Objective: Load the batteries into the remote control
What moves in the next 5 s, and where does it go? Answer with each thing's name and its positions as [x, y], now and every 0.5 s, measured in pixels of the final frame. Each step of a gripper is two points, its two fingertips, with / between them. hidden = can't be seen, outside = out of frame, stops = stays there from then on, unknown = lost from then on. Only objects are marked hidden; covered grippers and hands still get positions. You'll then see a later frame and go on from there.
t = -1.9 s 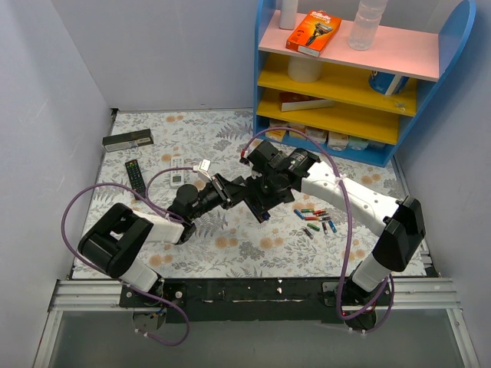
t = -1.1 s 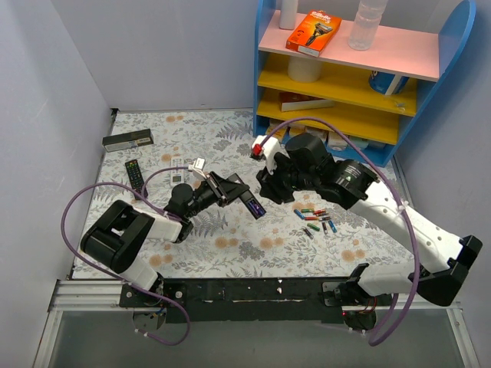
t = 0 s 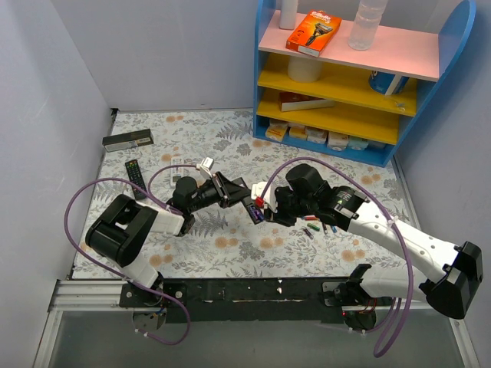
black remote control with battery compartment: [249, 201] [249, 198] [249, 197] [249, 196] [250, 196] [250, 195] [250, 195] [251, 197] [253, 195] stops
robot's left gripper: [251, 193]/[252, 191] [252, 189]/[253, 187] [253, 188]/[254, 186] [253, 188]/[253, 186] [252, 188]/[253, 186] [253, 187]/[253, 186] [254, 187]/[254, 186] [255, 189]/[255, 188] [258, 186]/[259, 183] stops
robot's right gripper: [265, 220]/[266, 213] [264, 221]/[264, 217] [261, 214]/[261, 212] [258, 211]/[258, 210] [255, 210]/[255, 209] [256, 210]/[256, 210] [255, 212]/[255, 211] [252, 208]/[252, 207] [261, 199]/[262, 193] [268, 209]/[268, 200] [265, 208]/[265, 204]

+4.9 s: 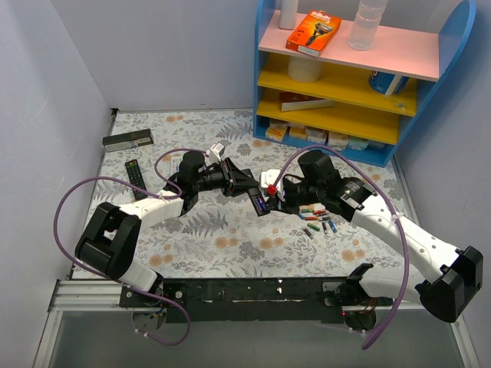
black remote control with battery compartment: [255, 192] [255, 192] [255, 192] [254, 191] [252, 189] [251, 190] [247, 192] [237, 197] [228, 201] [227, 201] [231, 199]
purple battery: [262, 205] [262, 205] [262, 205] [261, 203] [259, 202] [259, 203] [254, 205] [245, 209] [236, 213] [236, 213] [241, 211]
robot's left gripper: [258, 186]/[259, 183] [258, 186]/[259, 183] [258, 186]/[259, 183] [257, 184]/[258, 181] [255, 181]/[256, 178] [255, 182]/[256, 180] [245, 183]/[248, 181] [226, 196]/[229, 194] [225, 195]/[227, 193] [225, 195]/[228, 193] [230, 192]/[232, 191]
robot's right gripper: [265, 208]/[265, 204] [264, 208]/[264, 206] [263, 209]/[263, 207] [263, 206]/[263, 205] [261, 203]/[261, 203] [256, 196]/[256, 195] [256, 201]/[260, 192] [280, 196]/[298, 186] [280, 198]/[297, 191] [284, 199]/[293, 196] [286, 200]/[296, 196]

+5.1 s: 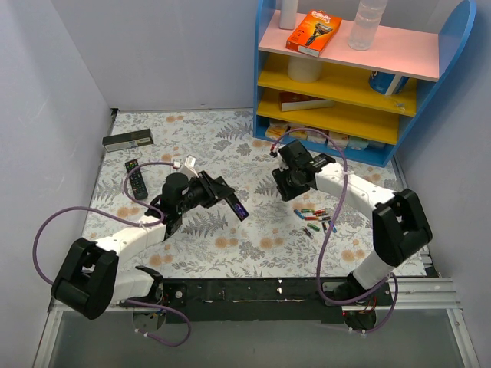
black remote control with battery compartment: [232, 199] [236, 189] [240, 183] [240, 182] [240, 182] [237, 186] [231, 191] [223, 197] [218, 198] [212, 193] [204, 190]
black battery cover: [286, 192] hidden hidden hidden hidden hidden [281, 232] hidden hidden hidden hidden
purple battery: [242, 210] hidden hidden hidden hidden hidden [242, 202] [235, 207] [230, 208] [224, 203] [218, 200]
robot's left gripper: [231, 191]/[233, 189] [237, 181]/[238, 179] [240, 174]/[241, 173] [240, 174]/[241, 172] [241, 175]/[242, 173] [241, 175]/[242, 173] [231, 182]/[233, 180] [221, 189]/[223, 187] [217, 190]/[219, 188] [210, 184]/[212, 183] [200, 180]/[202, 178]
robot's right gripper: [284, 198]/[293, 194] [259, 203]/[267, 196] [255, 200]/[263, 192] [254, 202]/[261, 194] [253, 204]/[261, 194] [252, 202]/[260, 194] [269, 213]/[281, 203] [283, 244]/[296, 235] [273, 245]/[285, 237] [247, 235]/[257, 225] [253, 225]/[259, 207]

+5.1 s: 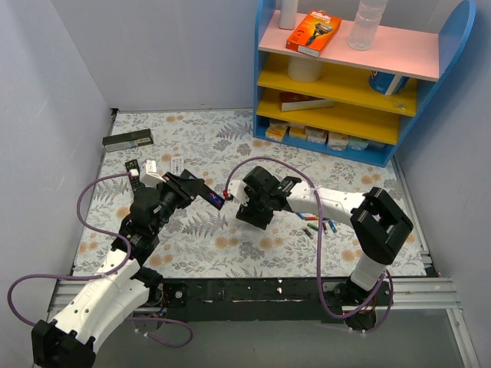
black remote control with battery compartment: [203, 189] [206, 190] [210, 191] [215, 192] [225, 190] [234, 189] [238, 186] [241, 185] stops
purple battery: [216, 199] [220, 200] [224, 201] [229, 202] [238, 200] [245, 199] hidden hidden hidden hidden hidden
robot's left gripper: [200, 181]/[202, 179] [201, 182]/[203, 180] [204, 182]/[206, 180] [213, 183]/[215, 181] [225, 182]/[227, 180] [235, 180]/[236, 178] [240, 178]/[242, 176] [242, 177]/[243, 175] stops
robot's right gripper: [255, 224]/[260, 205] [262, 224]/[268, 210] [264, 223]/[268, 213] [271, 226]/[276, 217] [270, 209]/[277, 200] [258, 199]/[266, 191] [253, 201]/[261, 193] stops

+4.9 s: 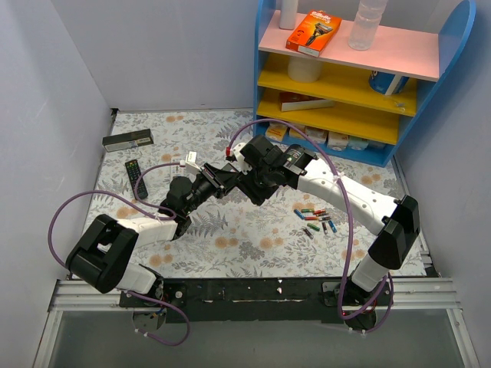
robot's left gripper: [244, 176]/[244, 174] [244, 175]/[245, 173] [246, 176]/[246, 174] [246, 177]/[247, 175] [250, 180]/[250, 178] [251, 182]/[252, 180] [253, 182]/[253, 180] [254, 182]/[255, 180] [253, 180]/[254, 178] [251, 177]/[252, 176] [250, 176]/[251, 174]
robot's right gripper: [254, 201]/[262, 192] [253, 201]/[262, 192] [247, 199]/[261, 184] [255, 200]/[263, 178] [270, 213]/[267, 190] [267, 218]/[261, 195] [265, 221]/[258, 200] [262, 218]/[257, 198] [259, 212]/[255, 198] [256, 211]/[253, 197] [256, 210]/[253, 196]

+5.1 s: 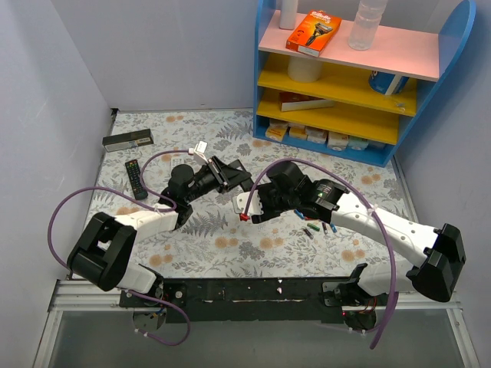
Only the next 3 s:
black remote control with battery compartment: [247, 182] [246, 177] [249, 183] [248, 186] [247, 221] [249, 228] [249, 228]
black battery cover: hidden hidden hidden [253, 200] [249, 235] [250, 241] [250, 241]
robot's left gripper: [250, 175]/[251, 174] [249, 171]/[250, 169] [254, 176]/[255, 174] [250, 179]/[252, 177] [247, 215]/[253, 212] [210, 195]/[232, 185] [129, 147]/[156, 131]
robot's right gripper: [256, 209]/[253, 195] [253, 202]/[251, 188] [249, 201]/[247, 184] [260, 200]/[271, 173] [295, 179]/[320, 172] [323, 170]/[352, 171] [341, 148]/[373, 150]

